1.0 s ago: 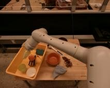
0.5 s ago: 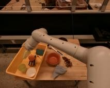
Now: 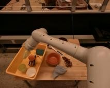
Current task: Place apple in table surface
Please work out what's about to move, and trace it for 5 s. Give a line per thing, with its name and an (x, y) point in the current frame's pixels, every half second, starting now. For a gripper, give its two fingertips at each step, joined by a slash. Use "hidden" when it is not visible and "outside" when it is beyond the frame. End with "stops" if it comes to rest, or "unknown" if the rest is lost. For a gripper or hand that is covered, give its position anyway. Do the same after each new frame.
red apple: (32, 58) (32, 58) (32, 58) (32, 58) (32, 58) (32, 58) (32, 58) (32, 58) (32, 58) (32, 56) (35, 52)
robot's right gripper: (23, 58)/(22, 46) (23, 58)/(22, 46) (23, 58)/(22, 46) (23, 57)/(22, 46) (32, 54)/(31, 44) (36, 52)/(33, 43) (34, 57)/(30, 49) (33, 62)/(28, 53) (32, 60)/(29, 56) (31, 57)/(31, 57) (33, 51)/(33, 50)

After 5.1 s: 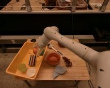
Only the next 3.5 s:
red apple: (36, 51) (45, 51) (48, 53) (47, 57) (47, 65) (46, 71) (47, 70) (47, 70)
robot's right gripper: (35, 50)/(35, 49) (47, 50)/(47, 50) (48, 51)/(47, 50) (46, 58)/(46, 57) (46, 67)/(46, 66) (45, 73)/(43, 66) (47, 75)/(44, 63) (47, 74)/(44, 62)

